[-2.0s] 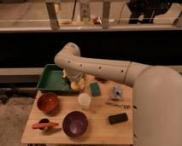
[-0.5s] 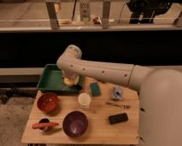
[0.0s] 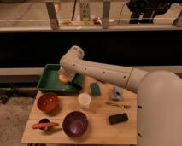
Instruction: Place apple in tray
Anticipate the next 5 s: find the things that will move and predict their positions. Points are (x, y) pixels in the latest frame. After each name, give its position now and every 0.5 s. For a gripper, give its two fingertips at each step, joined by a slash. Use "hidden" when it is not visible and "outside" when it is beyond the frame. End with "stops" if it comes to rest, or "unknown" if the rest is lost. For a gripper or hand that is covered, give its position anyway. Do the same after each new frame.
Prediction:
yellow-red apple: (64, 78) (60, 77) (57, 78) (54, 76) (51, 73) (51, 71) stops
robot's right gripper: (65, 76)/(64, 75) (65, 77)/(57, 73) (65, 80)/(48, 72) (63, 79)/(46, 71) (66, 78)/(49, 70) (68, 78)/(51, 69) stops

